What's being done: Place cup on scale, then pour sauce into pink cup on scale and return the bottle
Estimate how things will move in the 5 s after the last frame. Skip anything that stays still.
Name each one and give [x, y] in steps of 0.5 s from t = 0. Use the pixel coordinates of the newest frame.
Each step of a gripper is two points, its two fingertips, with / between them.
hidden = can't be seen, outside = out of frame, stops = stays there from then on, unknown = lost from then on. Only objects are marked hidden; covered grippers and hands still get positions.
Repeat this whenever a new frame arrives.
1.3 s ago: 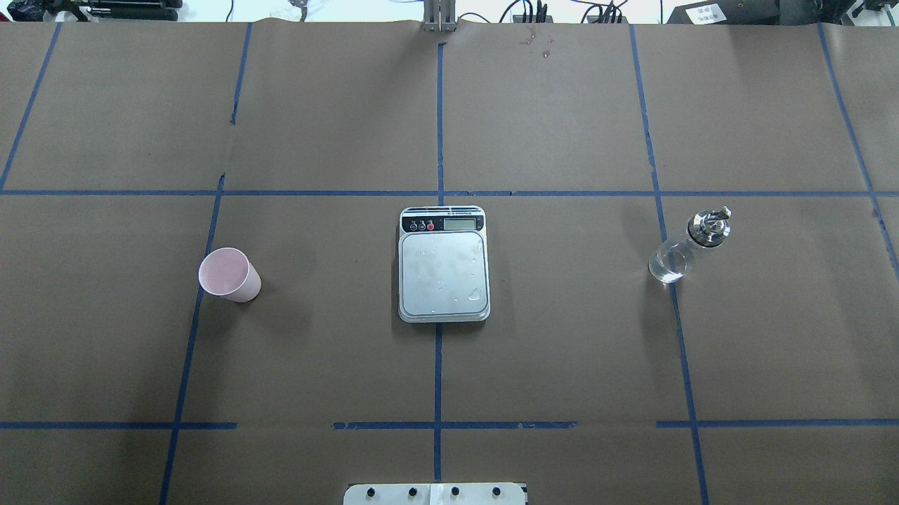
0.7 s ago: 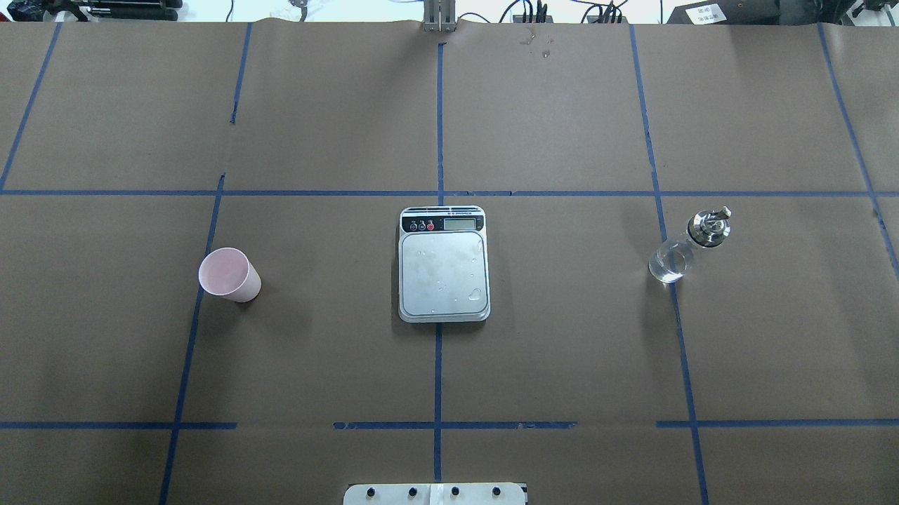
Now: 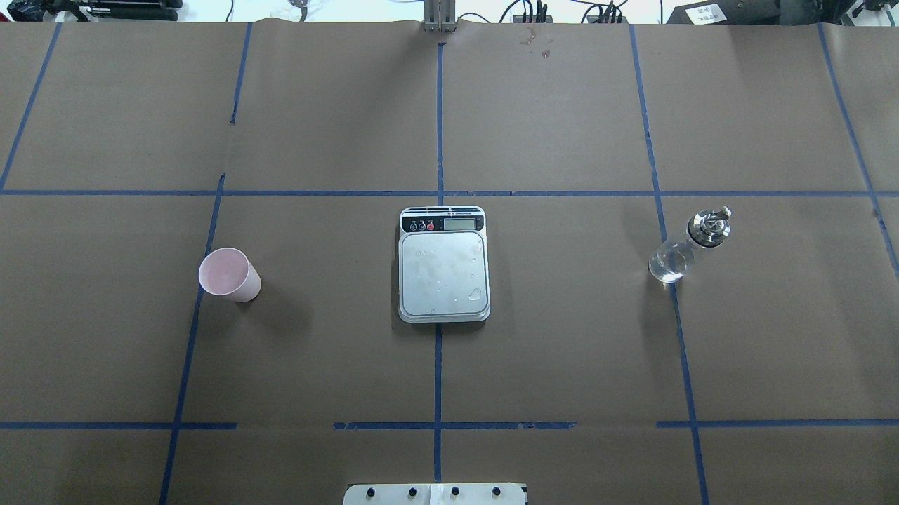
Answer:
robot's left gripper: outside outside/[14, 161] [92, 181]/[154, 184] [154, 214]/[214, 217] [151, 252]/[212, 250] [166, 264]/[223, 261] [173, 274]/[229, 272] [179, 278]/[229, 276] [191, 280]/[221, 279] [199, 282]/[218, 281] [213, 284]/[215, 284]

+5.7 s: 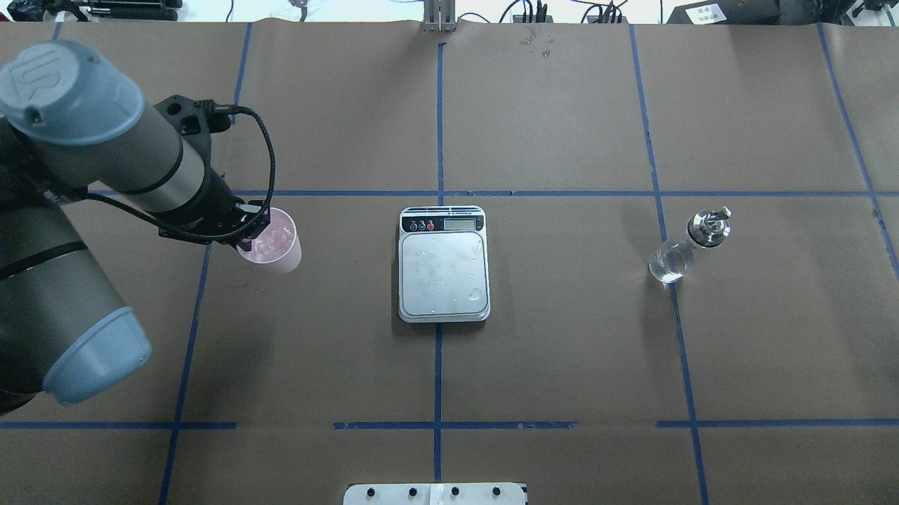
pink cup: [270, 240] [322, 219] [371, 229] [420, 244] [450, 255] [445, 257] stops
robot's left gripper: [245, 246]/[247, 246] [329, 217]/[331, 217] [404, 238]/[406, 237] [427, 260]/[429, 259] [425, 260]/[427, 260] [420, 262]/[422, 261] [406, 265]/[440, 251] [380, 250]/[439, 229] [322, 200]/[389, 186] [212, 159]/[282, 158] [92, 106]/[164, 121]
robot's right gripper: outside outside outside outside outside outside outside outside outside [789, 238]/[857, 246] [718, 286]/[781, 293]

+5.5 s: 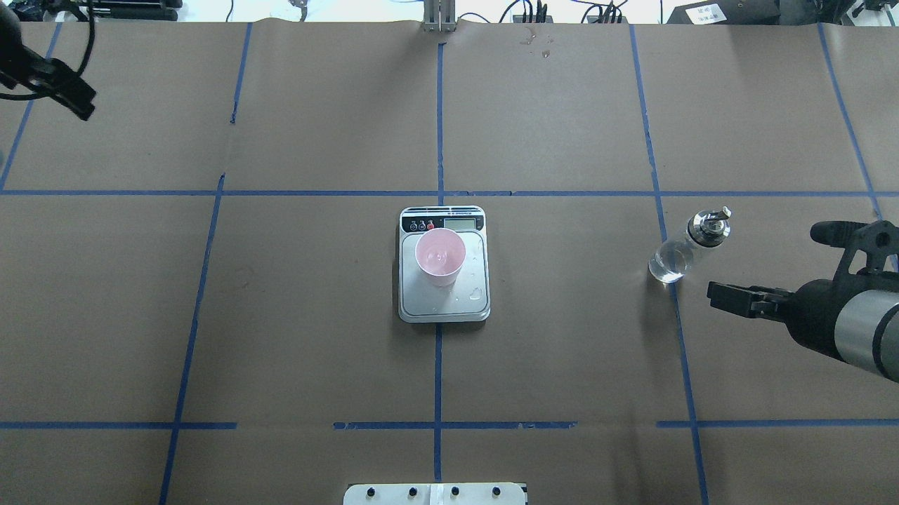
clear glass bottle with metal spout: [687, 248] [687, 248] [687, 248] [687, 248] [687, 248] [687, 248] [687, 248] [687, 248] [683, 245] [675, 221] [658, 201]
robot's left gripper: outside/[36, 113] outside outside outside outside outside stops
robot's right gripper: [709, 287]/[768, 292] [712, 281]/[769, 283] [698, 283]/[751, 282] [676, 281]/[727, 277] [661, 276]/[713, 270] [660, 267]/[712, 260] [659, 254]/[712, 248] [651, 246]/[703, 241] [652, 235]/[690, 231] [644, 216]/[681, 210] [624, 195]/[663, 185]

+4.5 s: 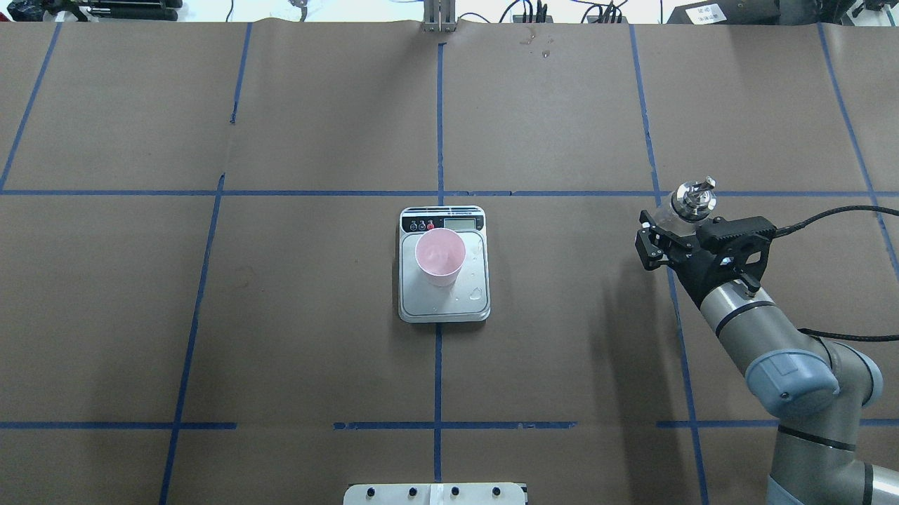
clear glass bottle with metal spout: [676, 222] [660, 202] [622, 185] [612, 180] [602, 175] [591, 173] [579, 173] [567, 173] [559, 176] [556, 184] [552, 192]
robot's right gripper: [644, 217]/[681, 211] [625, 196]/[664, 186] [595, 177]/[635, 159] [593, 163]/[631, 140] [587, 164]/[622, 139] [578, 164]/[609, 137] [559, 165]/[584, 139] [552, 168]/[570, 141] [551, 173]/[564, 147] [551, 182]/[561, 158] [549, 185]/[556, 161]

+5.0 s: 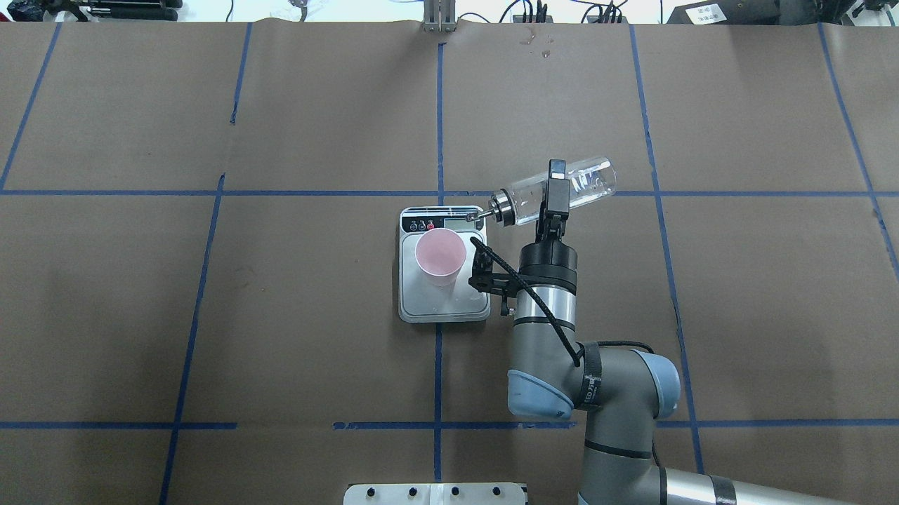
clear glass bottle with metal spout: [552, 192] [549, 189] [545, 186] [544, 183] [544, 183] [544, 185] [539, 192] [558, 196] [582, 199] [607, 201] [659, 201]
robot's right gripper: [549, 184]/[556, 161] [548, 182]/[550, 160] [545, 176]/[542, 153] [546, 174]/[542, 151] [546, 173]/[542, 151] [542, 177]/[544, 155] [534, 183]/[544, 160] [520, 184]/[542, 161] [537, 181]/[572, 160] [574, 184]/[615, 168] [630, 193]/[672, 183]

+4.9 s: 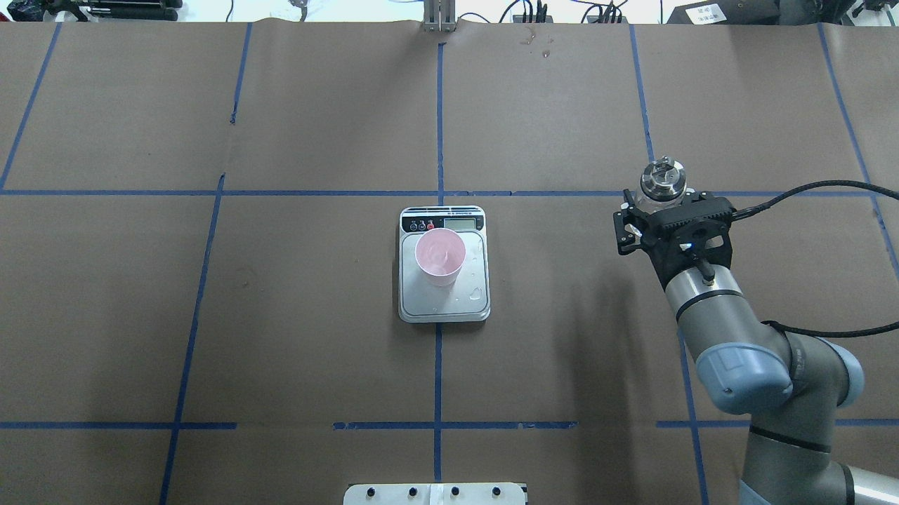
clear glass bottle with metal spout: [650, 201] [689, 202] [701, 204] [695, 212] [690, 219] [690, 224] [690, 229] [689, 231] [686, 232] stops
robot's right gripper: [621, 192]/[663, 181] [657, 191]/[697, 190] [672, 192]/[710, 196] [673, 196]/[710, 201] [661, 206]/[698, 210] [662, 211]/[699, 215] [665, 215]/[701, 218] [664, 218]/[700, 221] [662, 219]/[699, 223] [655, 222]/[707, 226] [653, 232]/[706, 236]

